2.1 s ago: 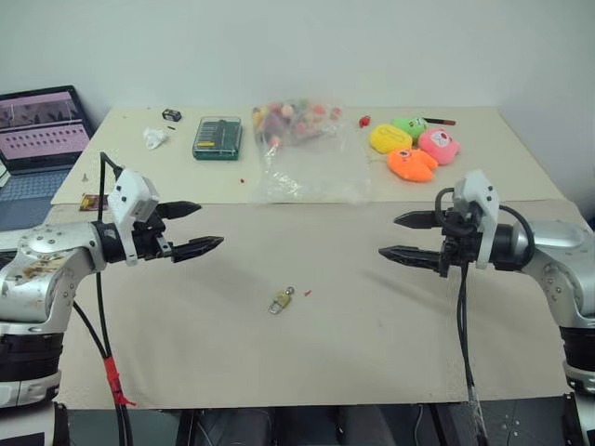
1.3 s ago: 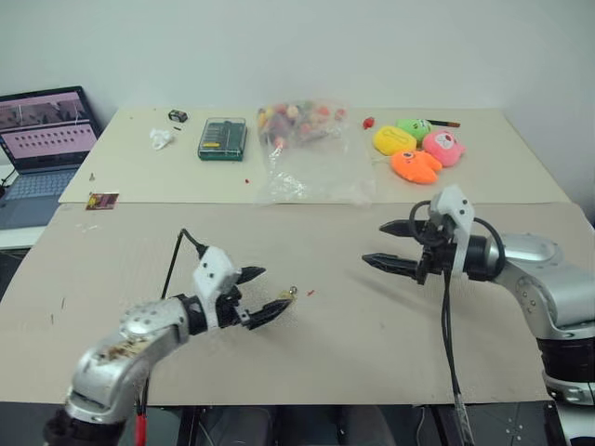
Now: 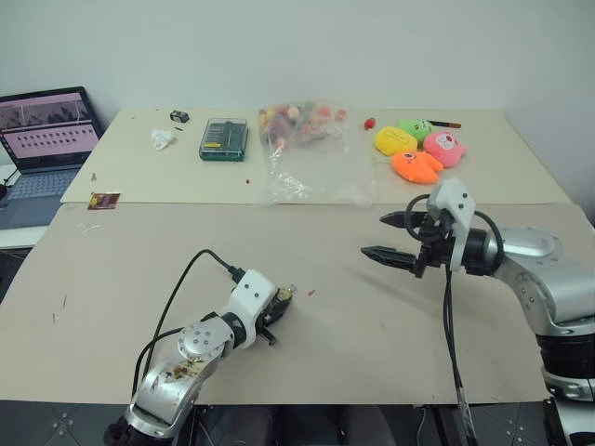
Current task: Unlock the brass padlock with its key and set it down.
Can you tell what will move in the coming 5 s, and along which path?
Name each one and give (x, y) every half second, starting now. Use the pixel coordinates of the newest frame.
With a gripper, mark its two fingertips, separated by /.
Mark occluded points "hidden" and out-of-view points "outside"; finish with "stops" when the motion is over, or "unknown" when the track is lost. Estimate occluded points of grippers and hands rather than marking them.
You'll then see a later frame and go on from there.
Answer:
brass padlock: (282, 298) (258, 242) (286, 271) (288, 271) (293, 271) (295, 270) (296, 270) (297, 269) (299, 267) (298, 266) (296, 263)
small silver key: (292, 289) (272, 236) (305, 269) (308, 270) (312, 270) (313, 269) (315, 268) (316, 267) (317, 266) (316, 264) (313, 261)
left gripper: (278, 291)/(291, 298) (262, 232)/(267, 246) (295, 260)/(296, 275) (298, 261)/(298, 273) (302, 261)/(302, 274) (303, 260)/(303, 273) (305, 260)/(305, 273) (306, 258)/(305, 272) (307, 256)/(306, 271) (307, 256)/(306, 269) (304, 253)/(303, 266)
right gripper: (379, 219)/(360, 249) (361, 233)/(345, 262) (324, 250)/(311, 274) (315, 267)/(305, 288) (317, 272)/(312, 281) (316, 268)/(314, 274) (315, 263)/(316, 267) (315, 260)/(316, 264) (313, 259)/(314, 263) (312, 258)/(313, 262) (312, 253)/(310, 259)

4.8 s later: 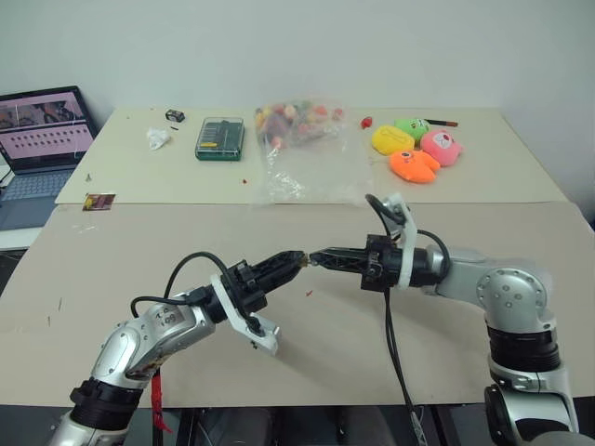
brass padlock: (296, 262) (296, 265) (295, 267) (293, 269) (294, 266) (295, 264) (295, 265) (307, 260) (325, 252) (321, 256) (318, 259)
small silver key: (313, 260) (313, 261) (313, 263) (311, 265) (311, 264) (313, 261) (313, 263) (326, 259) (344, 252) (341, 256) (338, 259)
left gripper: (304, 253)/(302, 264) (304, 254)/(303, 269) (303, 256)/(302, 271) (302, 258)/(302, 273) (303, 255)/(301, 272) (305, 254)/(303, 270) (295, 236)/(301, 275) (264, 243)/(274, 278) (252, 221)/(265, 253) (281, 235)/(287, 253) (310, 249)/(308, 253)
right gripper: (310, 255)/(311, 258) (315, 252)/(310, 260) (314, 250)/(308, 260) (311, 255)/(305, 266) (300, 260)/(294, 271) (302, 258)/(298, 267) (305, 260)/(299, 268) (317, 255)/(311, 264) (335, 248)/(329, 256) (332, 251)/(326, 260) (328, 254)/(323, 263)

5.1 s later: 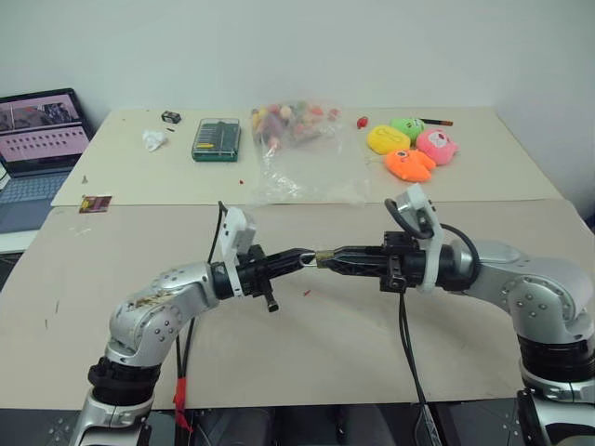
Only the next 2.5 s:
brass padlock: (318, 259) (324, 266) (340, 256) (333, 254) (310, 299) (310, 297)
small silver key: (338, 259) (344, 264) (359, 255) (350, 251) (326, 294) (325, 295)
left gripper: (315, 251)/(313, 255) (324, 253)/(322, 256) (318, 256)/(319, 259) (270, 242)/(290, 283) (269, 250)/(289, 295) (262, 241)/(291, 274)
right gripper: (328, 254)/(323, 263) (334, 258)/(327, 268) (350, 251)/(344, 258) (339, 249)/(335, 254) (313, 287)/(310, 292) (370, 258)/(367, 285)

